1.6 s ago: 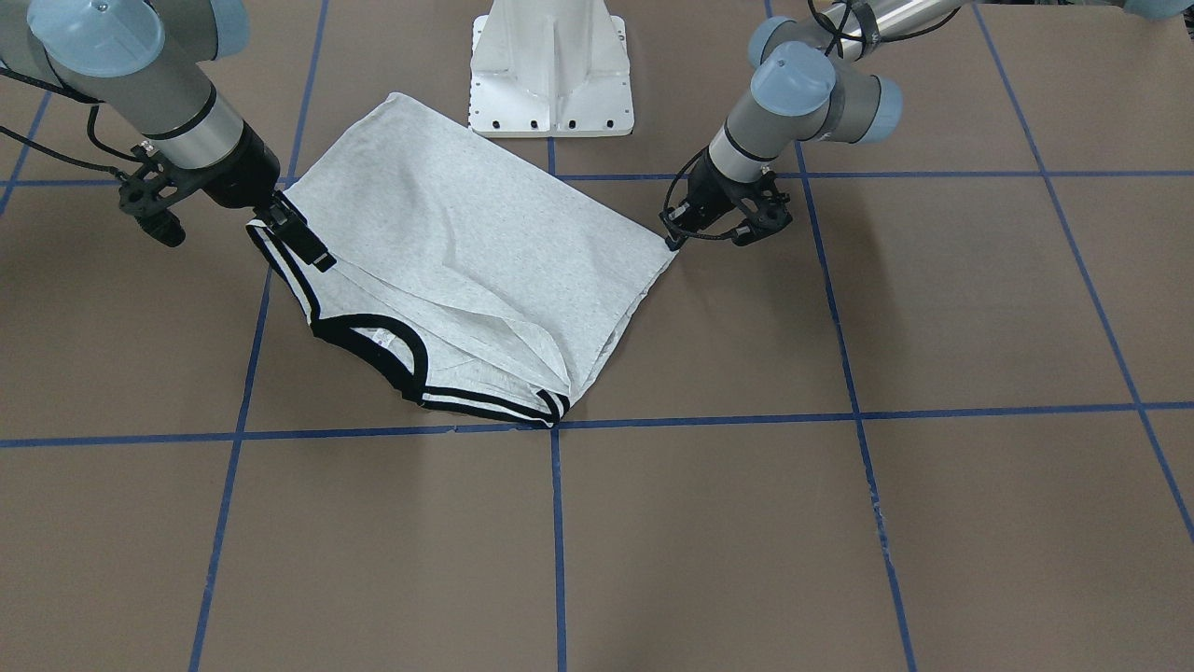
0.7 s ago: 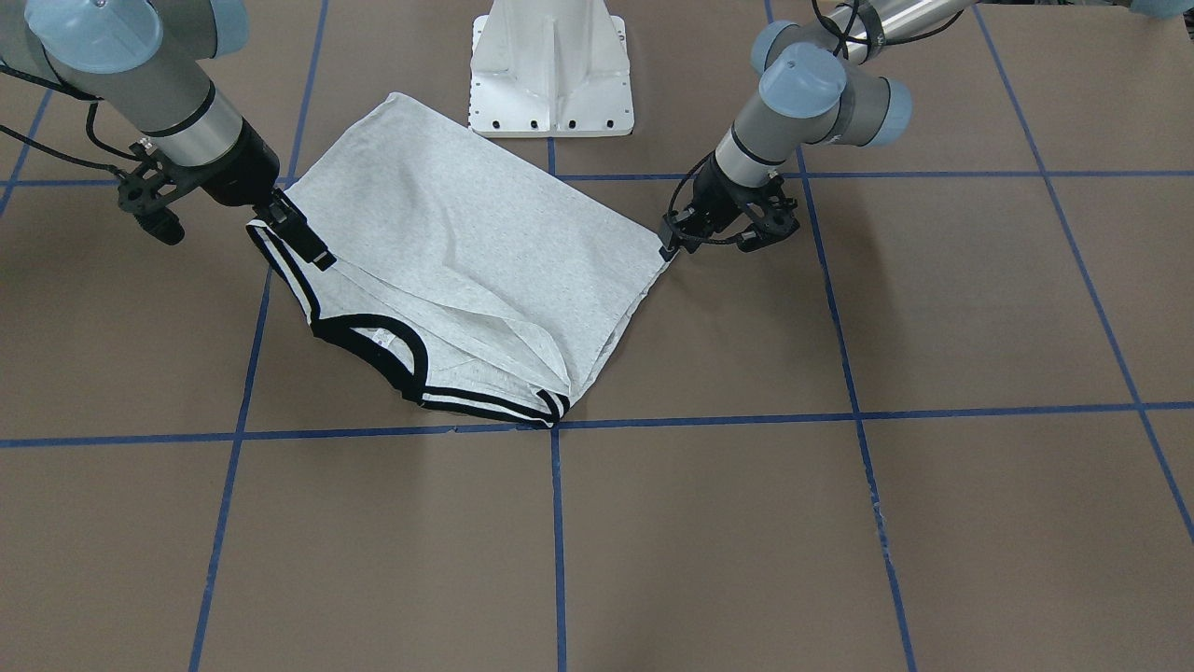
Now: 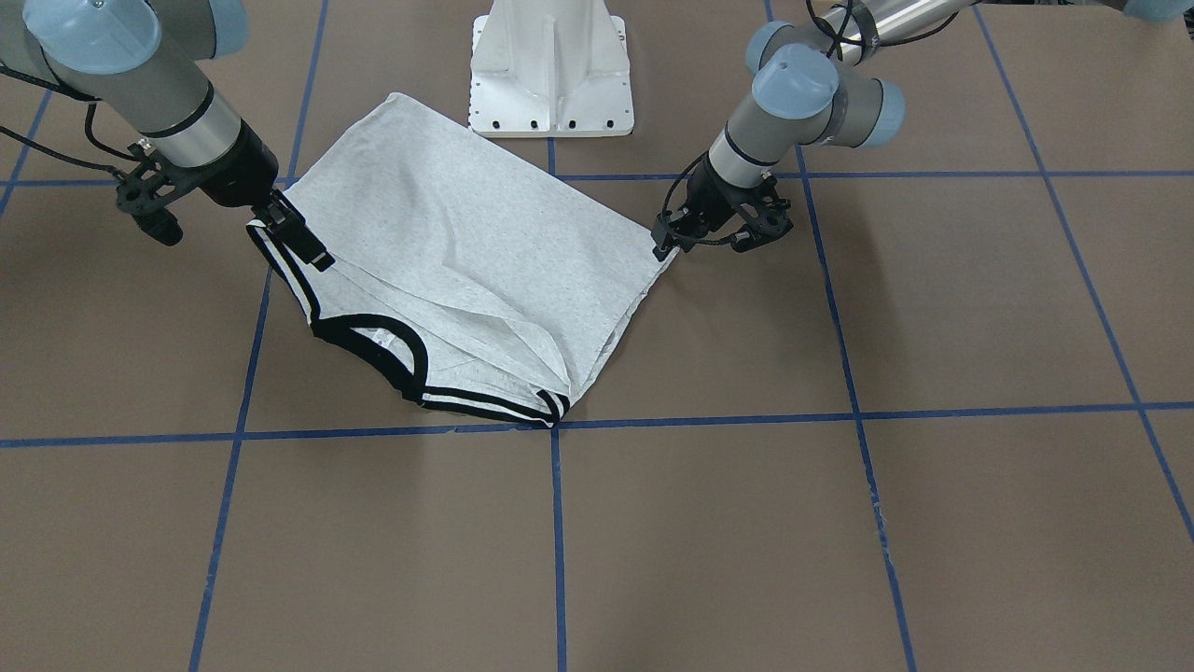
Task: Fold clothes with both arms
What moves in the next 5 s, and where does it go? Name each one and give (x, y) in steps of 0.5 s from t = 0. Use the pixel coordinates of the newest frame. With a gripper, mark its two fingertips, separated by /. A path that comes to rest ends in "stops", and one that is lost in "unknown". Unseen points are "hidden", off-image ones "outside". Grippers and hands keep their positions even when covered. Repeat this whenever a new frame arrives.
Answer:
grey shirt with black trim: (463, 263) (463, 263) (463, 263) (467, 267) (474, 273) (487, 297) (507, 343) (524, 381) stops
robot's left gripper: (680, 252)/(656, 260) (678, 250)/(656, 258) (677, 249)/(656, 256) (668, 251)/(663, 253) (681, 276)/(681, 276) (693, 430)/(692, 431) (677, 529)/(675, 530) (675, 509)/(646, 517) (682, 462)/(650, 468) stops
robot's right gripper: (329, 265)/(295, 226) (329, 265)/(295, 226) (328, 266)/(294, 226) (328, 266)/(294, 226) (328, 265)/(295, 226) (334, 269)/(300, 230) (342, 277)/(308, 241) (387, 267)/(348, 236) (450, 230)/(416, 202) (451, 213)/(422, 182) (446, 217)/(417, 186)

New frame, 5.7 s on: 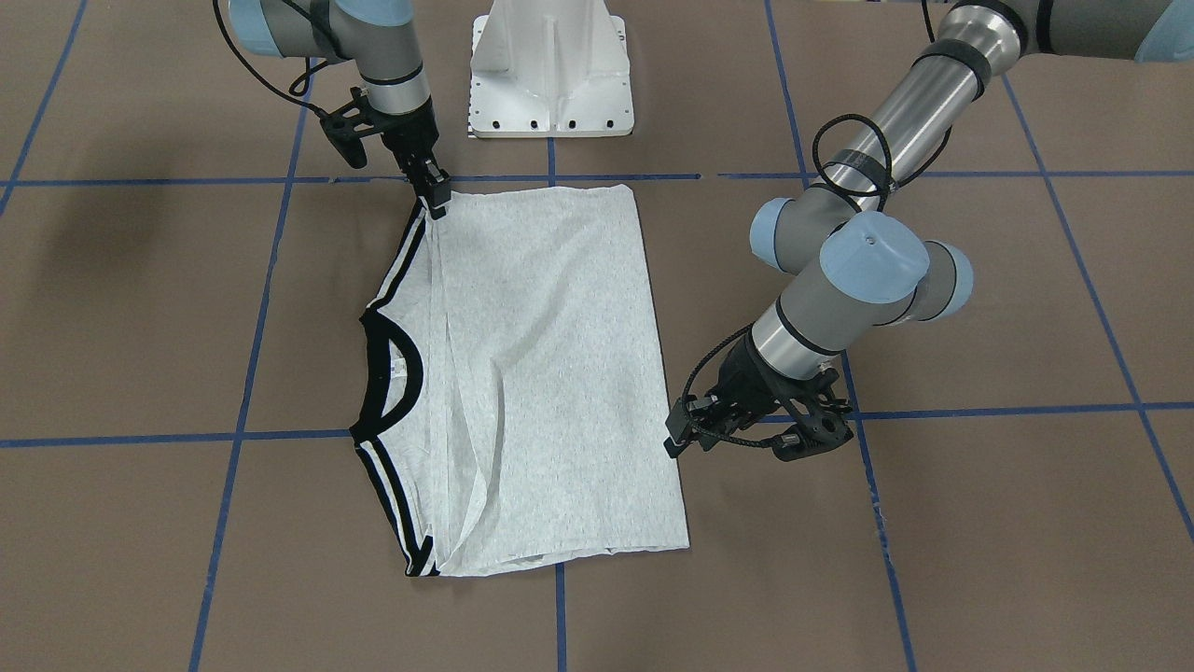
grey shirt with black trim: (524, 381) (523, 378) (523, 374) (522, 369) (520, 364) (520, 363) (520, 363) (521, 356) (522, 343) (524, 347) (526, 356)
robot's left gripper: (700, 448)/(669, 454) (707, 441)/(677, 447) (686, 350)/(658, 354) (650, 227)/(624, 233) (651, 193)/(628, 201) (638, 185)/(619, 191) (638, 190)/(622, 195) (633, 195)/(630, 196) (625, 172)/(625, 172) (620, 107)/(620, 107) (638, 177)/(638, 177)
robot's right gripper: (441, 219)/(424, 200) (436, 210)/(435, 208) (439, 196)/(438, 194) (441, 184)/(440, 182) (440, 183)/(438, 181) (440, 182)/(438, 180) (439, 180)/(438, 178) (438, 178)/(437, 177) (440, 172)/(439, 170) (433, 128)/(432, 126) (415, 202)/(413, 200)

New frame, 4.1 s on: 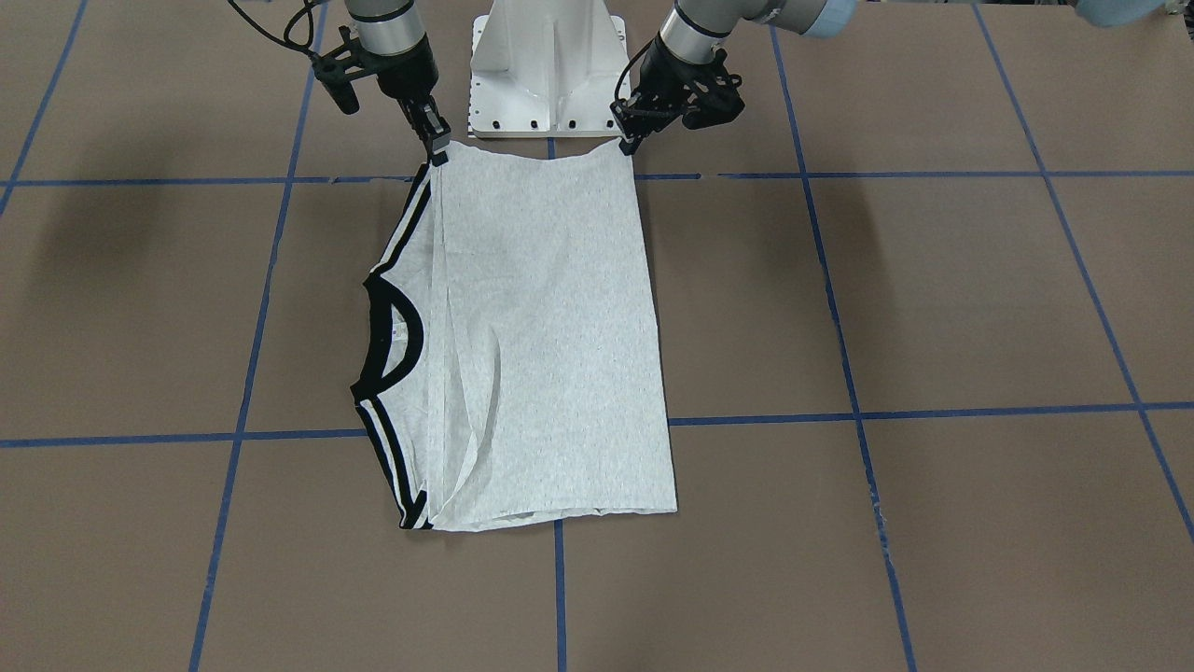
grey shirt with black trim: (522, 340) (524, 349) (526, 358) (528, 367) (525, 376) (522, 386) stops
robot's left gripper: (623, 157)/(623, 157) (623, 111)/(623, 111) (642, 205)/(642, 205) (653, 310)/(653, 310) (670, 392)/(669, 392) (747, 456)/(707, 461) (801, 470)/(758, 471) (940, 424)/(891, 411) (1138, 384)/(1076, 364) outside outside
robot's right gripper: (441, 164)/(439, 162) (428, 135)/(426, 133) (411, 229)/(410, 227) (423, 342)/(421, 340) (430, 421)/(428, 418) (415, 514)/(384, 486) (273, 561)/(209, 523) (17, 529)/outside outside outside outside

